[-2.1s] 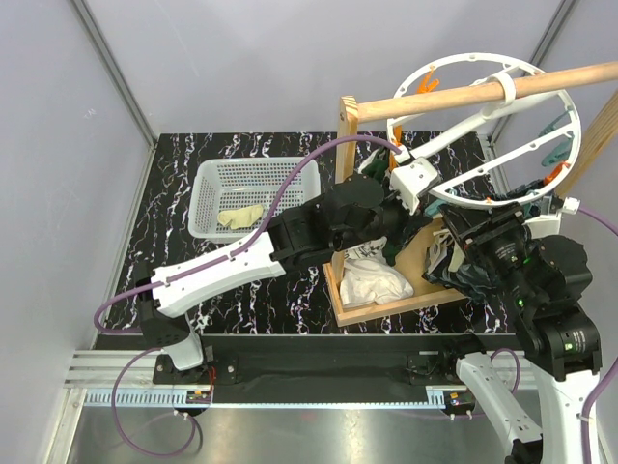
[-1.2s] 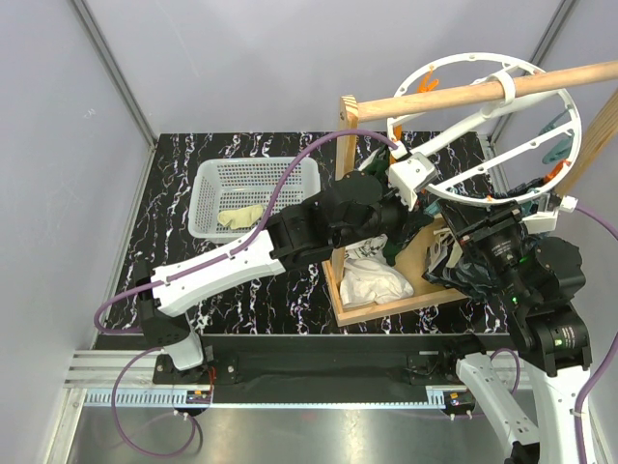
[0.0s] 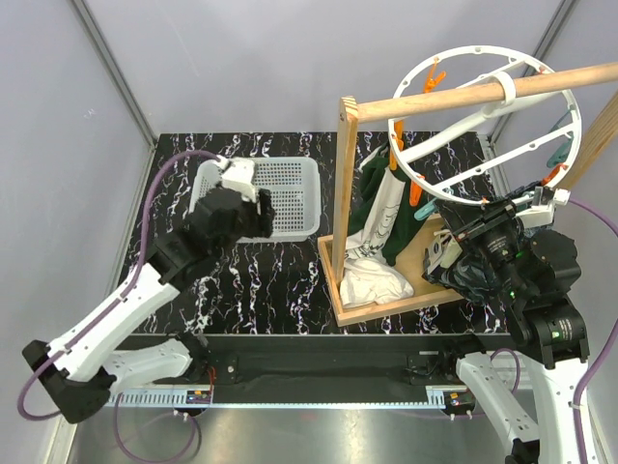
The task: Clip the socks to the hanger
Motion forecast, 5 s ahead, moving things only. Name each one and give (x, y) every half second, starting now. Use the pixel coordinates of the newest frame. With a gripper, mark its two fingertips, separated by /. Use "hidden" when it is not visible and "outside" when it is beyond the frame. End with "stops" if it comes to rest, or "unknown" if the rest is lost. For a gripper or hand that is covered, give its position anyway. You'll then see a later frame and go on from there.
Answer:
pale yellow sock: hidden (240, 217) (240, 217) (240, 217) (240, 217) (240, 217) (240, 217) (240, 217) (248, 213) (256, 219) hidden
robot's left gripper: (251, 206)/(275, 211) (235, 181)/(264, 174) (249, 212)/(267, 203) (265, 212)/(265, 212) (273, 181)/(285, 177) (230, 211)/(246, 195) (231, 221)/(241, 205) (230, 224)/(235, 217) (232, 212)/(232, 212) (240, 216)/(264, 209) (229, 200)/(248, 193)
robot's right gripper: (440, 201)/(442, 205) (439, 202)/(442, 206) (439, 202)/(441, 206) (437, 203)/(440, 206) (438, 204)/(440, 207) (438, 205)/(440, 208) (438, 205)/(440, 208) (437, 208)/(437, 208) (436, 209)/(436, 209) (438, 225)/(438, 225) (437, 232)/(437, 232)

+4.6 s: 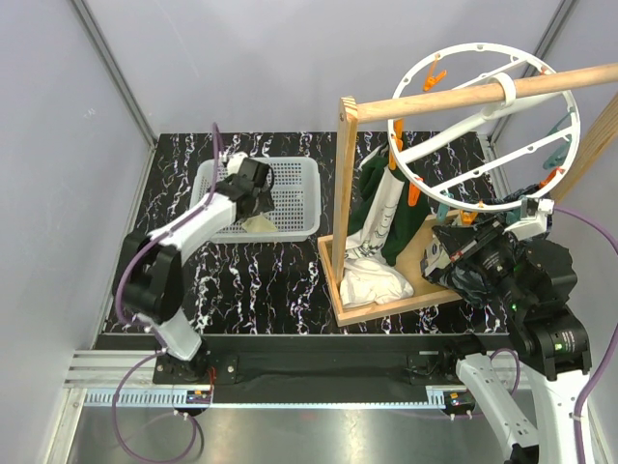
robot's left gripper: (236, 214)/(262, 206) (257, 196)/(273, 196) (375, 208)/(401, 235) (394, 180)/(421, 200) (407, 182)/(422, 198) (418, 197)/(423, 203) (416, 201)/(421, 207) (407, 202)/(413, 207) (405, 201)/(412, 206) (407, 201)/(413, 206) (400, 198)/(407, 202)
robot's right gripper: (436, 227)/(436, 227) (440, 233)/(441, 233) (454, 243)/(457, 243) (461, 248)/(464, 247) (455, 248)/(459, 247) (445, 244)/(449, 243) (435, 223)/(441, 225) (446, 212)/(457, 218) (439, 206)/(451, 213) (425, 208)/(438, 213) (406, 202)/(422, 206)

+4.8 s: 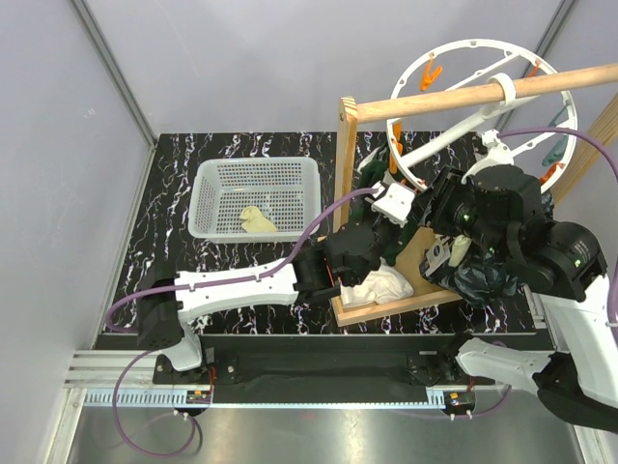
robot's left gripper: (402, 199)/(409, 203) (396, 198)/(403, 202) (400, 203)/(406, 206) (390, 209)/(410, 228) (401, 211)/(419, 231) (418, 216)/(421, 219) (418, 214)/(421, 217) (421, 217)/(425, 220) (420, 216)/(424, 219) (420, 216)/(423, 219) (380, 218)/(400, 237)
robot's right gripper: (407, 203)/(422, 207) (402, 196)/(419, 202) (404, 194)/(412, 197) (422, 202)/(422, 202) (422, 206)/(422, 206) (425, 208)/(425, 208) (422, 202)/(438, 207) (422, 202)/(439, 208) (422, 193)/(438, 200) (420, 193)/(431, 198) (426, 195)/(435, 199)

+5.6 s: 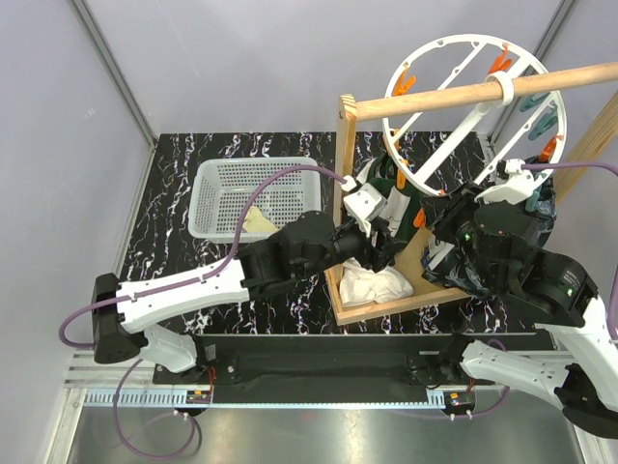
robot's left gripper: (389, 224)/(406, 242) (401, 205)/(424, 230) (427, 223)/(430, 227) (427, 221)/(430, 225) (419, 211)/(423, 215) (421, 206)/(424, 210) (422, 207)/(425, 211) (422, 208)/(426, 212) (423, 208)/(426, 213) (395, 205)/(411, 228) (261, 197)/(282, 199)
robot's right gripper: (427, 199)/(435, 202) (425, 199)/(433, 202) (428, 201)/(435, 204) (429, 199)/(448, 208) (420, 202)/(437, 209) (419, 196)/(431, 200) (423, 197)/(438, 201) (418, 196)/(432, 200) (421, 196)/(430, 198) (418, 195)/(426, 197) (422, 197)/(431, 199)

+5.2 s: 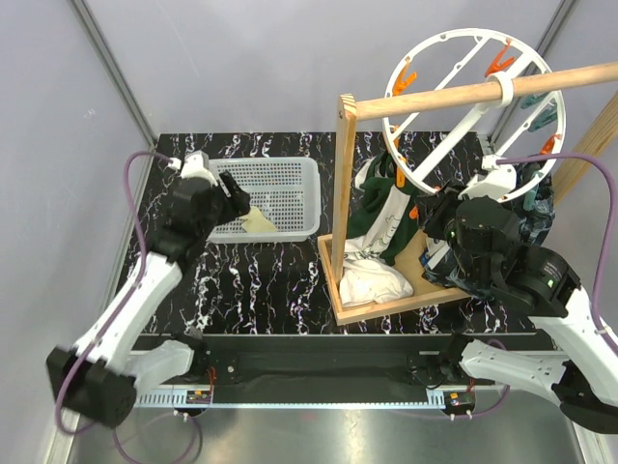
pale yellow sock: (258, 221) (258, 221) (258, 221) (258, 221) (258, 221) (258, 221) (259, 221) (262, 220) (260, 210) (280, 222) (337, 239)
robot's left gripper: (228, 203)/(250, 196) (244, 209)/(257, 202) (244, 225)/(257, 213) (252, 223)/(253, 222) (244, 204)/(244, 204) (239, 213)/(259, 194) (244, 229)/(258, 212) (251, 220)/(251, 219) (241, 196)/(241, 196) (276, 220)/(276, 220) (341, 267)/(341, 267)

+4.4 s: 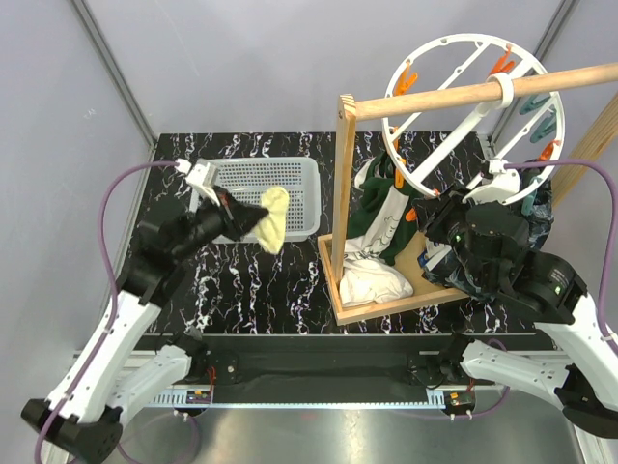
pale yellow sock: (272, 219) (329, 236) (383, 252) (394, 247) (404, 242) (404, 239) (405, 237) (405, 235) (404, 234) (401, 237) (398, 241)
robot's left gripper: (268, 210)/(268, 210) (335, 267)/(335, 267) (371, 253)/(371, 253) (389, 241)/(389, 241) (391, 241)/(391, 241) (391, 236)/(391, 236) (392, 235)/(392, 235) (392, 233)/(392, 233) (391, 230)/(391, 230) (389, 232)/(389, 232) (385, 238)/(385, 238)

